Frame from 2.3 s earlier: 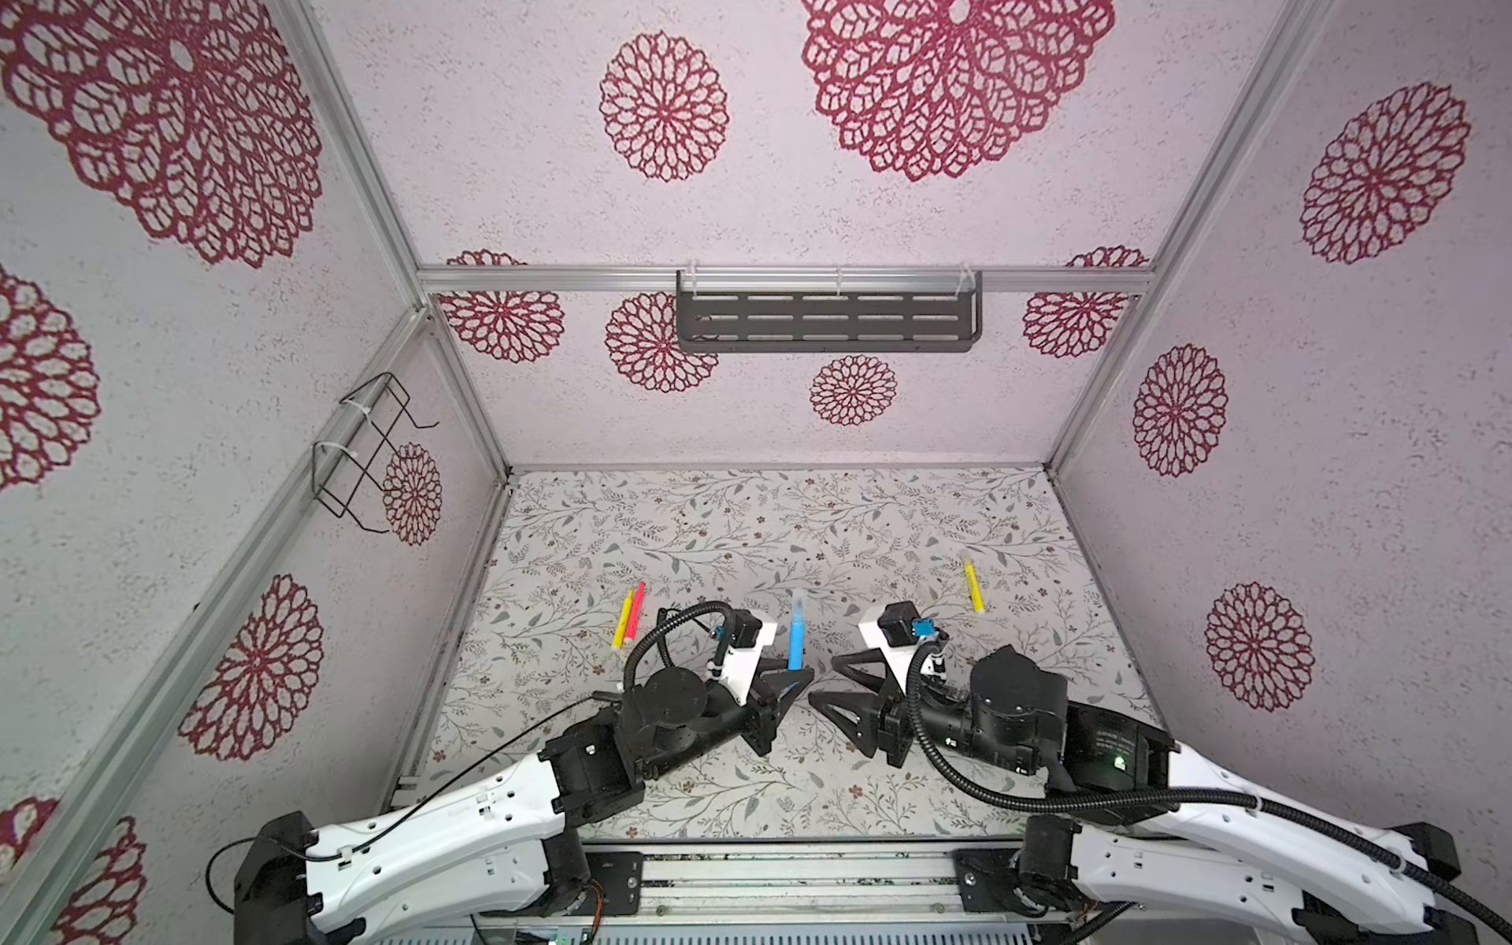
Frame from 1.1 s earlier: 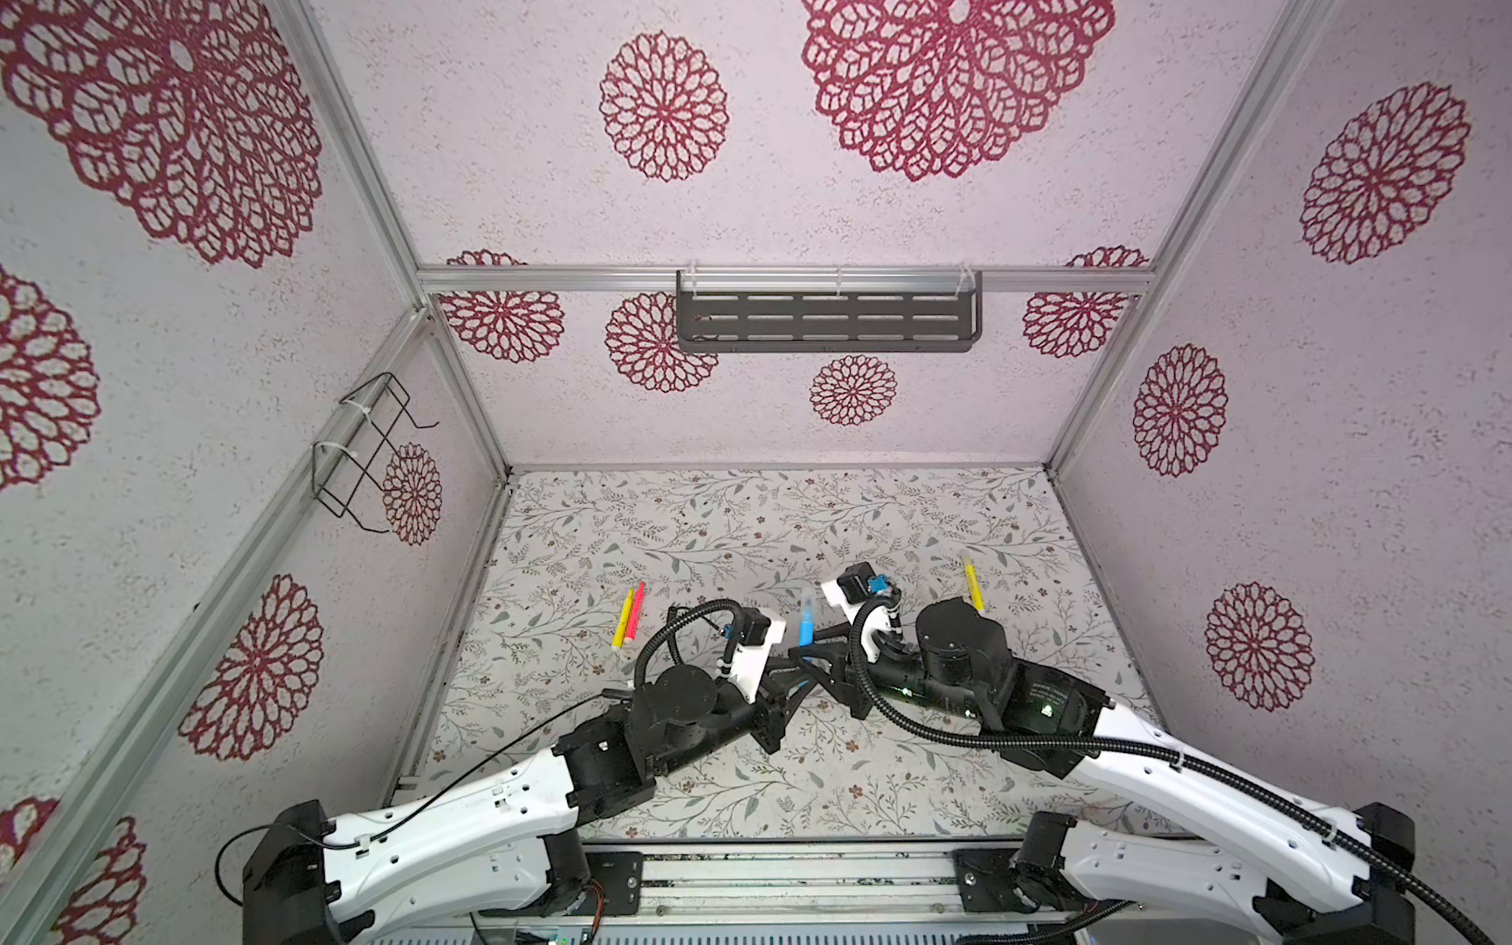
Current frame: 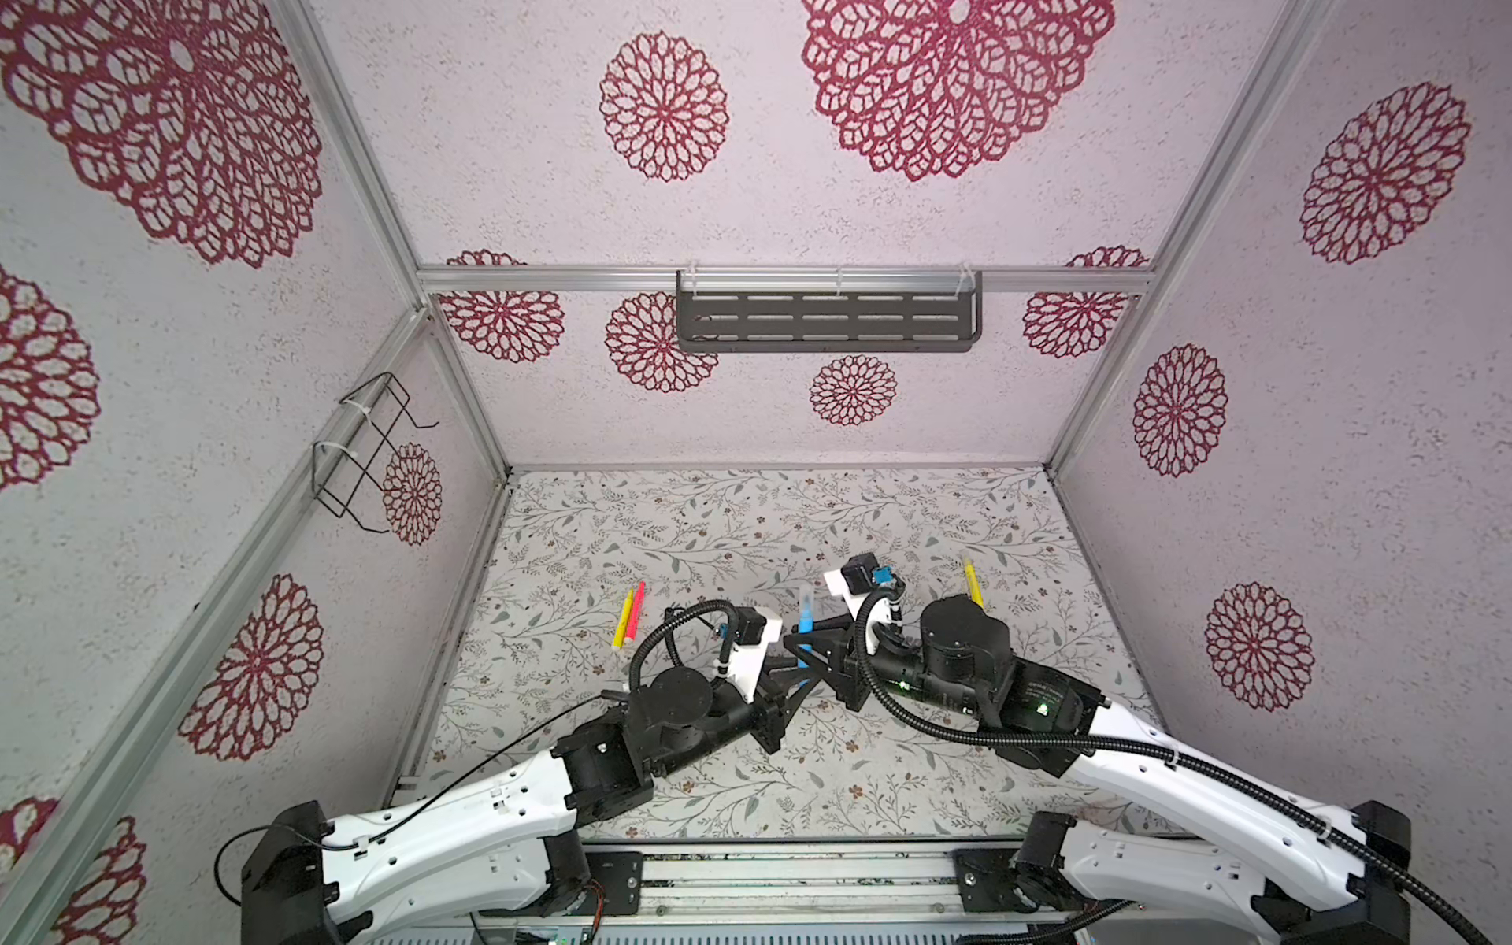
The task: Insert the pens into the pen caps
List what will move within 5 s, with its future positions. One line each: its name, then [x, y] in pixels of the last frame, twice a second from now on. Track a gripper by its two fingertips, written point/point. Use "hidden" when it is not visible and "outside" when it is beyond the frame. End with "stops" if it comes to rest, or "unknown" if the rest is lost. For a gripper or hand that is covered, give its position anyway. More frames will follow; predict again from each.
blue pen: [806, 633] [829, 614] [861, 592] [917, 583] [947, 587] [960, 590] stops
robot's left gripper: [813, 665]/[821, 671] [793, 653]/[825, 675] [775, 648]/[809, 669] [762, 652]/[796, 671] [749, 661]/[782, 679] [739, 668]/[772, 685] stops
robot's right gripper: [786, 638]/[792, 631] [797, 630]/[803, 624] [846, 575]/[855, 572] [906, 565]/[916, 564] [945, 572]/[955, 571] [950, 579]/[960, 579] [954, 590]/[964, 589] [960, 586]/[969, 584] [965, 581]/[974, 580] [960, 580]/[979, 577] [958, 553]/[979, 550]

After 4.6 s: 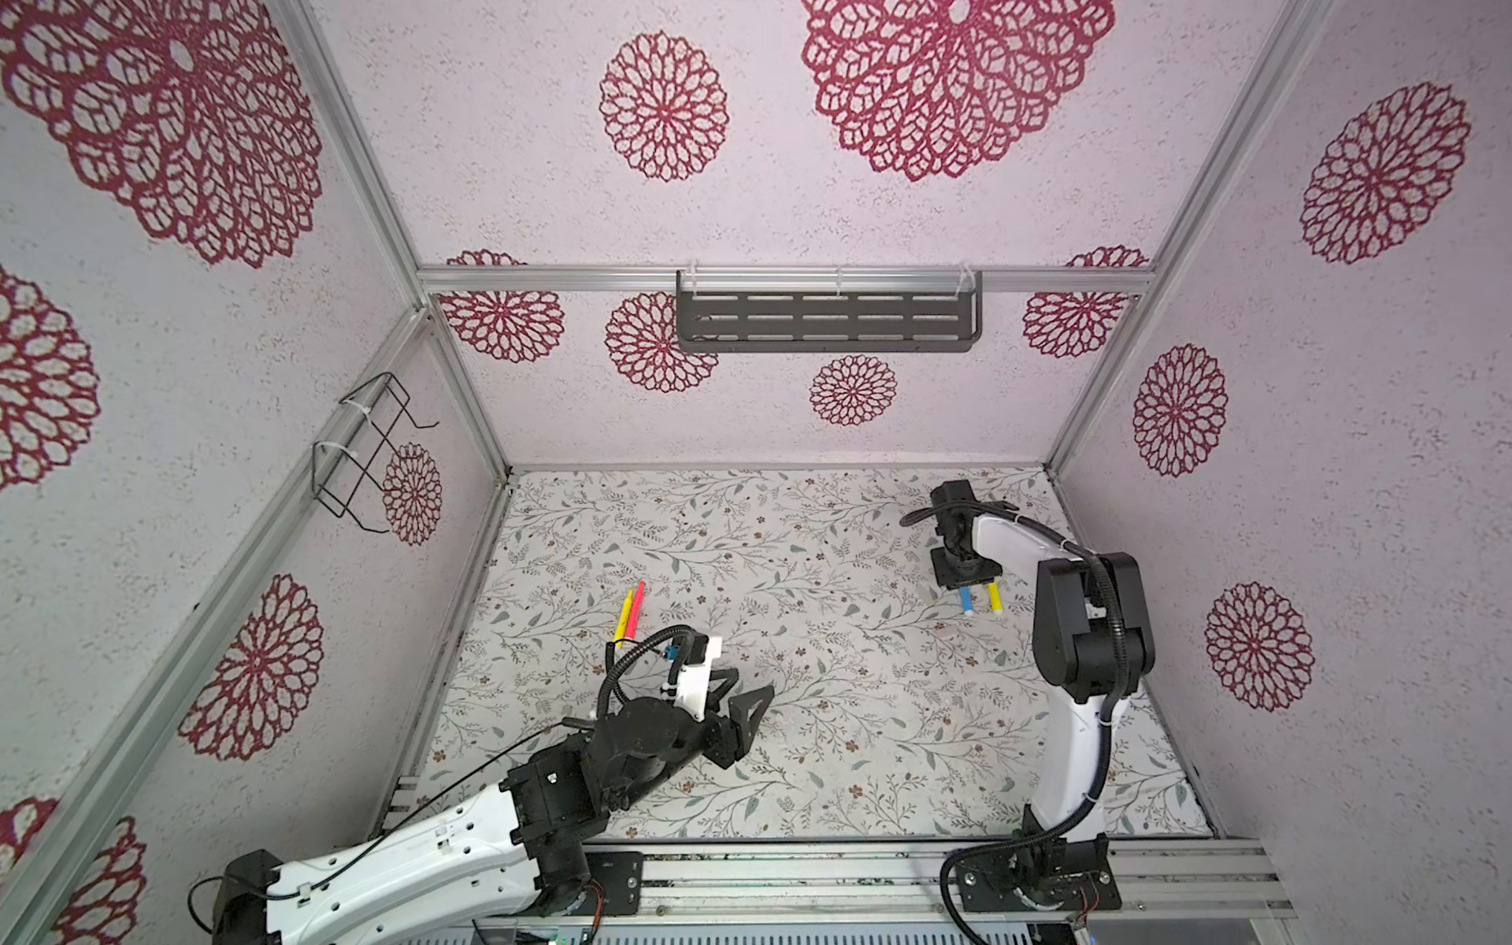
robot's left gripper: [739, 675]/[772, 692] [732, 670]/[766, 687] [729, 670]/[763, 686] [724, 667]/[759, 683] [719, 667]/[754, 682] [697, 657]/[735, 664] [638, 640]/[675, 632] [629, 632]/[662, 621] stops
robot's right gripper: [958, 580]/[977, 576] [959, 555]/[979, 553] [954, 587]/[973, 584] [958, 582]/[976, 578] [973, 584]/[991, 580] [953, 569]/[973, 565] [911, 578]/[935, 576] [904, 625]/[928, 625] stops

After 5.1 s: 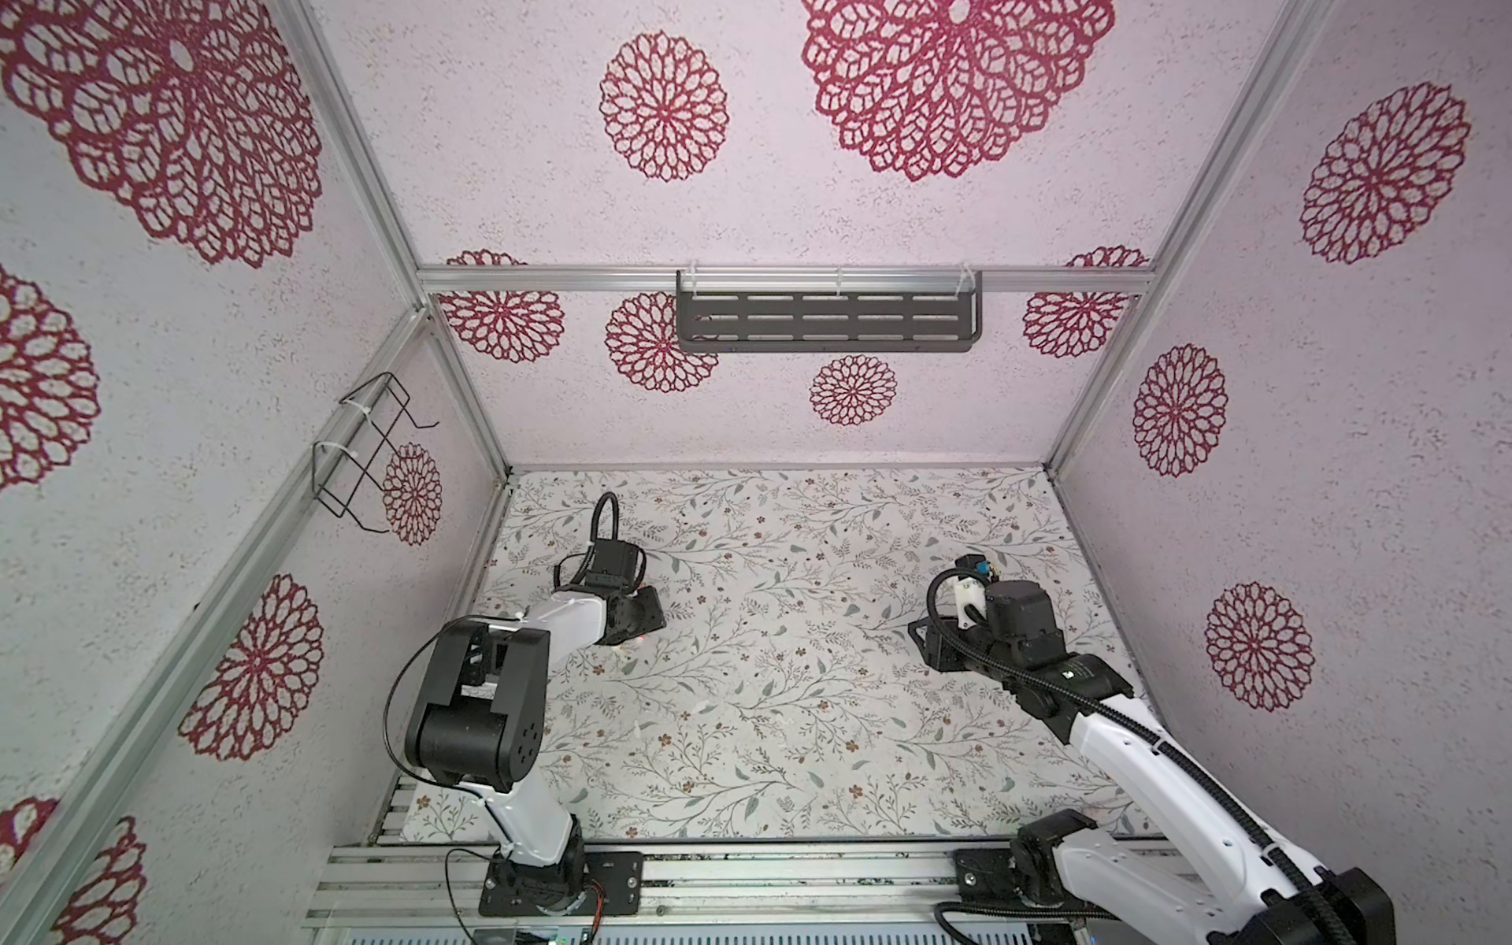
pink pen: hidden hidden hidden [683, 614] [737, 617] [772, 612] [781, 622] [790, 631] stops
robot's left gripper: [632, 624]/[658, 614] [639, 625]/[662, 617] [655, 624]/[663, 622] [682, 635]/[689, 634] [727, 643]/[734, 644] [762, 642]/[770, 645] [773, 658]/[780, 661] [780, 662]/[787, 666] [782, 662]/[789, 665] [775, 658]/[801, 670] [775, 665]/[802, 677]
robot's right gripper: [909, 628]/[934, 628] [911, 626]/[936, 626] [913, 626]/[937, 626] [915, 627]/[940, 627] [891, 633]/[914, 633] [861, 636]/[878, 635] [819, 644]/[833, 640] [787, 639]/[800, 633] [778, 635]/[787, 631] stops

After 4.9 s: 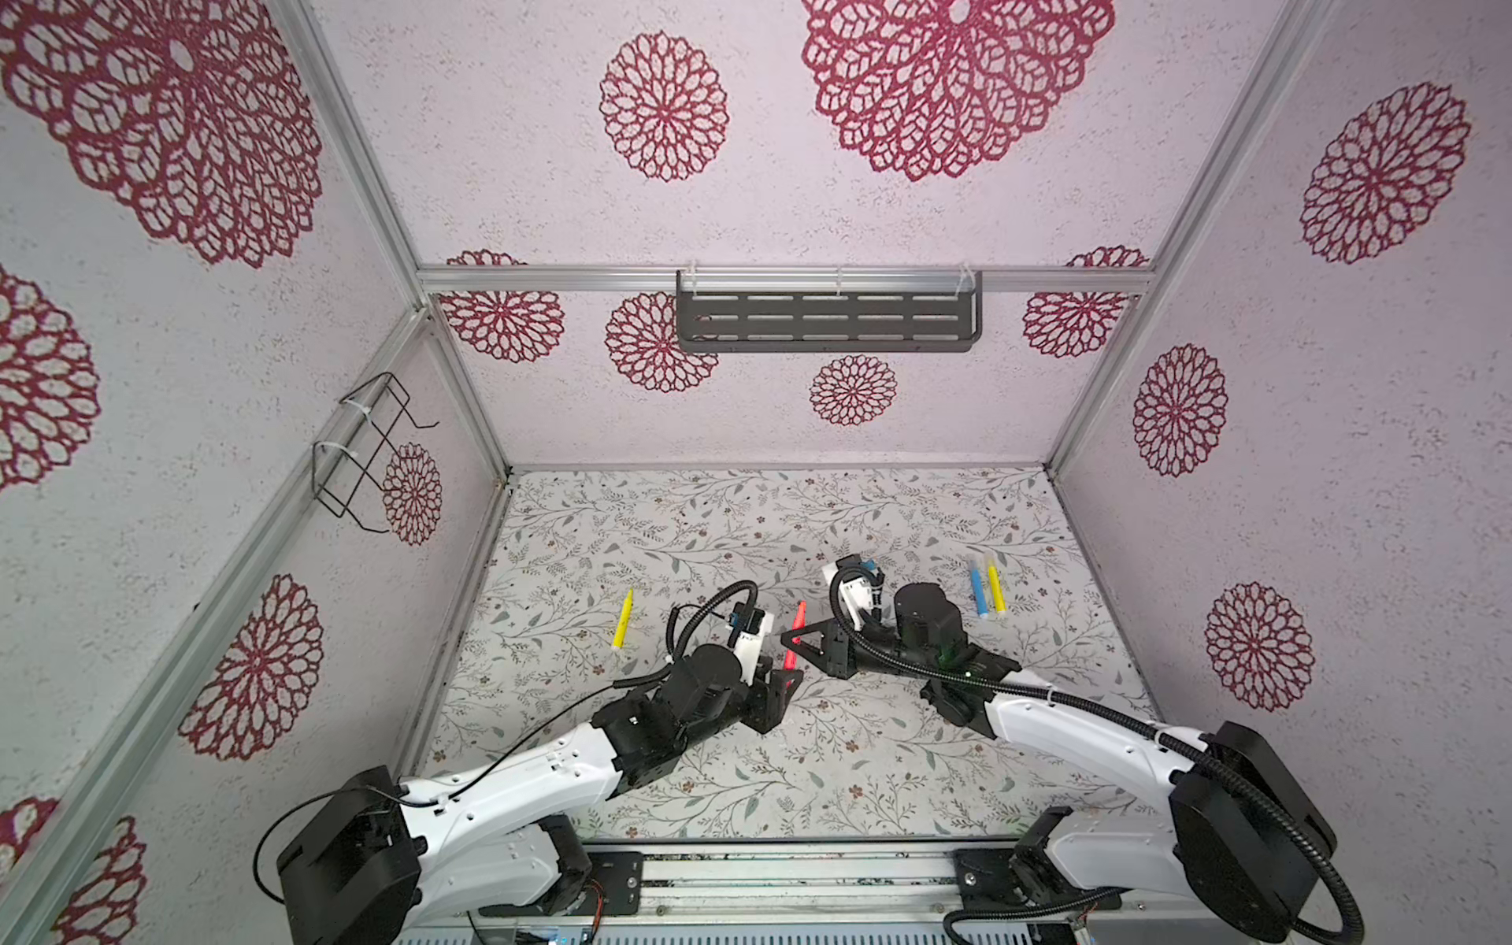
pink pen: [796, 636] [794, 638] [794, 638] [794, 640] [794, 640] [767, 642] [754, 643] [742, 645] stops
robot's left gripper: [773, 664]/[801, 677] [789, 670]/[799, 675] [790, 671]/[798, 675] [788, 671]/[799, 677] [790, 672]/[798, 676] [767, 671]/[775, 675] [756, 669]/[765, 672] [745, 677]/[754, 680] stops
robot's right gripper: [782, 639]/[786, 637] [782, 640]/[786, 638] [781, 640]/[785, 638] [780, 643]/[785, 641] [780, 643]/[784, 641] [797, 630]/[816, 620] [918, 597]/[951, 606] [952, 613]/[971, 627] [957, 604]/[977, 624] [948, 620]/[965, 638] [943, 612]/[960, 629]

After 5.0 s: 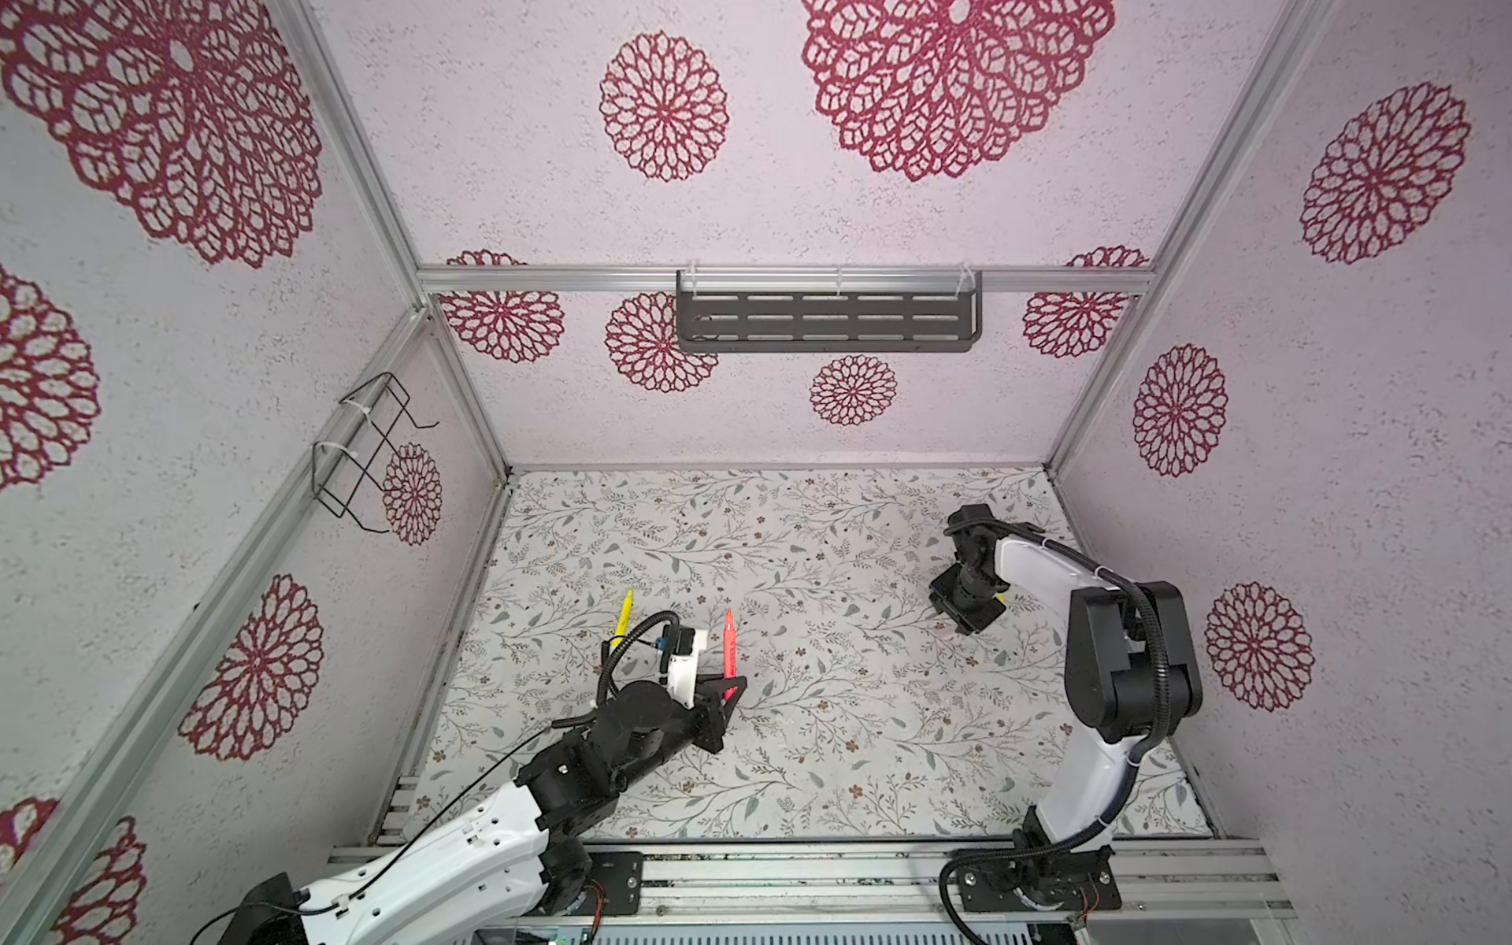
pink pen: [730, 647] [725, 649] [716, 650] [717, 652] [732, 654] [768, 652] [802, 651] [816, 651] stops
clear pen cap: hidden hidden hidden hidden hidden hidden [856, 554] [841, 560] [827, 572] [827, 581] [822, 588]
robot's left gripper: [736, 680]/[745, 683] [731, 680]/[740, 683] [724, 679]/[733, 681] [724, 681]/[733, 683] [734, 684]/[743, 687] [763, 683]/[771, 687] [802, 684]/[810, 689] [816, 683]/[824, 688] stops
robot's right gripper: [943, 612]/[960, 629] [942, 622]/[957, 637] [947, 628]/[952, 634] [949, 631]/[954, 636] [947, 592]/[953, 597] [894, 559]/[899, 563] [857, 553]/[860, 554] [839, 560]/[843, 560] [824, 573]/[827, 572] [825, 581]/[828, 580] [822, 588]/[825, 586]

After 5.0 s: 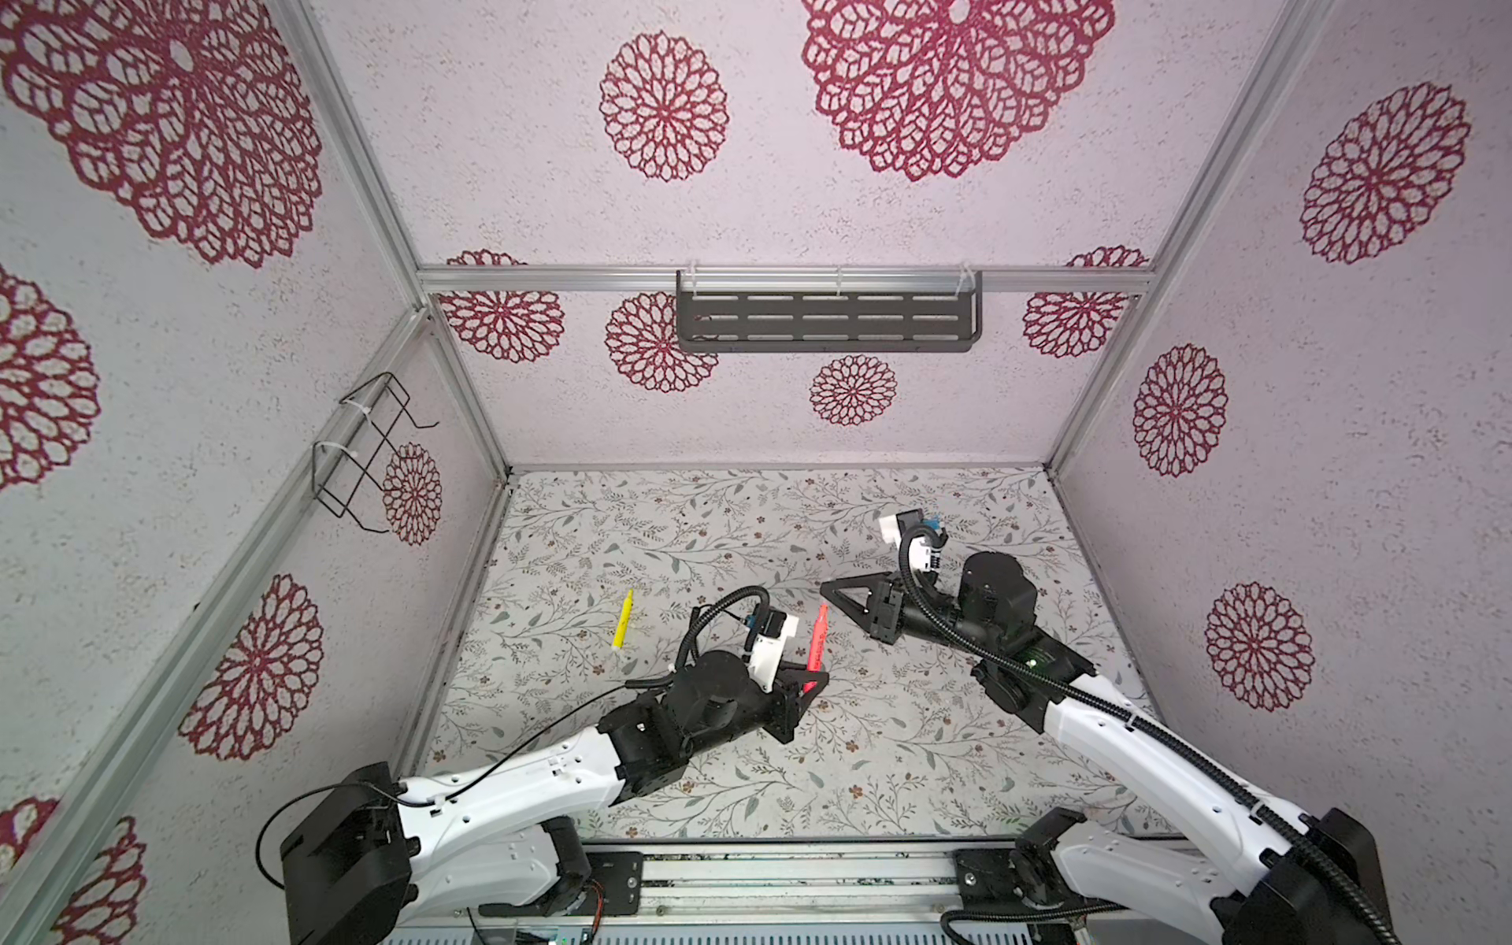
pink pen: [817, 643] [815, 647] [813, 651] [813, 654] [808, 643] [823, 671] [833, 696] [831, 699] [839, 696] [845, 688] [840, 678]
clear pen cap: [822, 588] [819, 597] [817, 607] [815, 614] [810, 602] [830, 632] [842, 658] [840, 661] [849, 660] [854, 653] [847, 644]
robot's left gripper: [818, 674]/[827, 679] [816, 671]/[824, 677] [818, 677]/[825, 684] [818, 680]/[825, 687] [813, 674]/[821, 681] [823, 686]/[832, 695] [835, 728]/[844, 738] [829, 726]/[838, 735] [837, 719]/[846, 728] [846, 705]/[854, 713] [841, 692]/[849, 700]
robot's right gripper: [822, 588]/[825, 586] [814, 596]/[817, 594] [813, 607]/[816, 603] [812, 614]/[813, 610] [824, 640]/[831, 609] [859, 613]/[880, 585] [828, 601]/[860, 577] [836, 628]/[872, 604] [850, 632]/[871, 614] [836, 628]/[861, 610] [831, 629]/[852, 613]

